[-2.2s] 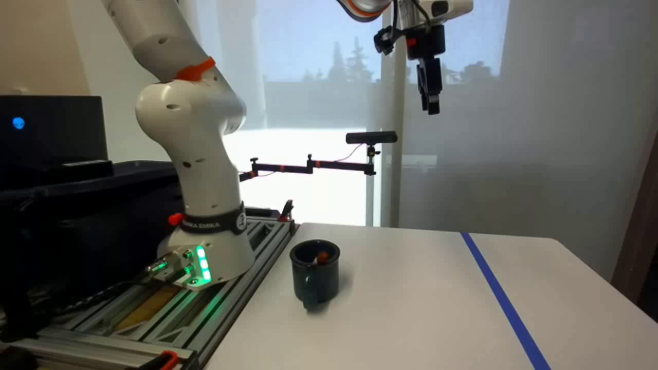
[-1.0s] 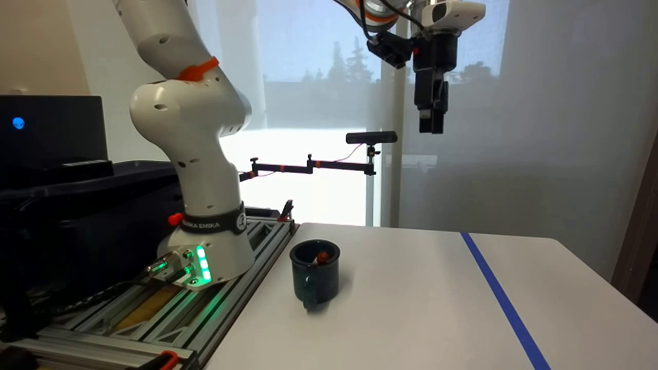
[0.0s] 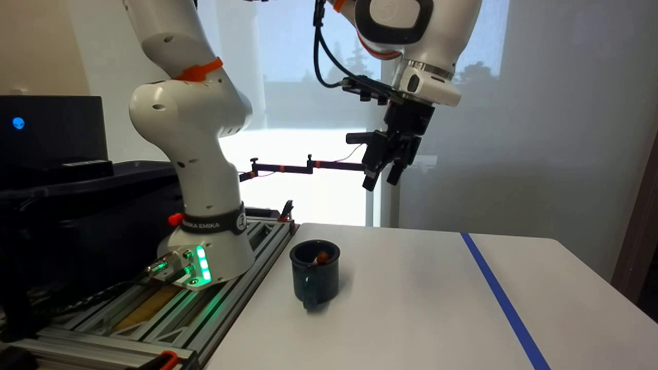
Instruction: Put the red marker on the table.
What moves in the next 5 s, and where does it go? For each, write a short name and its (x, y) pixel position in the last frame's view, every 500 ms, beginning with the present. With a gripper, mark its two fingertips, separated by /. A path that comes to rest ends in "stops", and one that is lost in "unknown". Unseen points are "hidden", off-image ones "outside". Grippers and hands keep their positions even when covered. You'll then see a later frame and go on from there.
gripper: (368, 190)/(390, 185) (363, 208)/(387, 199) (352, 219)/(376, 210) (341, 231)/(366, 221) (333, 235)/(361, 225) (317, 242)/(347, 230) (312, 248)/(342, 236) (317, 256)/(333, 249) (320, 258)/(328, 254) stops

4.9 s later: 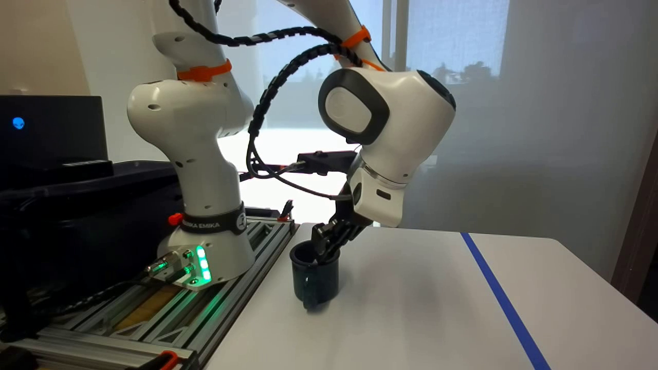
red marker: (315, 270) (314, 271) (313, 271) (340, 251) (367, 230) (392, 214) (391, 259) (393, 295) (397, 306) stops
gripper: (316, 259)/(328, 254) (316, 261)/(326, 257) (317, 260)/(324, 257) (321, 241)/(328, 239) (350, 201)/(357, 200) (392, 212)/(400, 209) (399, 268)/(406, 264) (395, 308)/(403, 304) (408, 319)/(416, 313) (394, 312)/(417, 293) (389, 291)/(403, 265)

